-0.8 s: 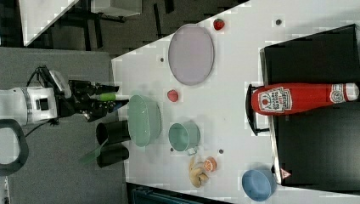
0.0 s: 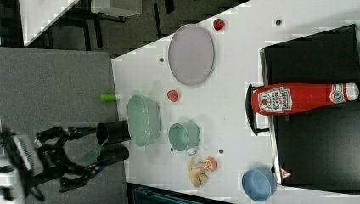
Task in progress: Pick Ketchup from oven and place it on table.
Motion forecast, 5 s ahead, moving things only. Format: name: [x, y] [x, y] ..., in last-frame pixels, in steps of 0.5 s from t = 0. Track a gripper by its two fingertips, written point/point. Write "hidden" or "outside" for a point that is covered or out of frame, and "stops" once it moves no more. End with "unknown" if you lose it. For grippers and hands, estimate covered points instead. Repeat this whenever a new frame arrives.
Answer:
red plush ketchup bottle: [302, 97] [302, 97] [302, 97] [302, 97] [302, 96] [301, 93] [267, 81] [180, 73] [131, 77] [162, 91] [189, 101]
black two-finger robot gripper: [97, 130]/[109, 163] [193, 110]/[204, 147] [255, 98]/[262, 138] [277, 90]/[282, 127] [278, 86]/[285, 118] [274, 87]/[281, 117] [241, 75]/[251, 110] [158, 74]/[179, 104] [114, 82]/[141, 105] [150, 94]/[170, 113] [180, 103]/[195, 119]

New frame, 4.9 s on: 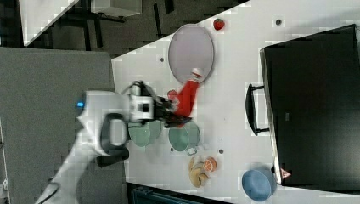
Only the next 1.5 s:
red plush ketchup bottle: [186, 101] [201, 102] [214, 103] [223, 105]
black two-finger robot gripper: [177, 103]/[192, 119] [191, 104]/[205, 121] [199, 105]/[212, 121] [188, 101]/[199, 120]

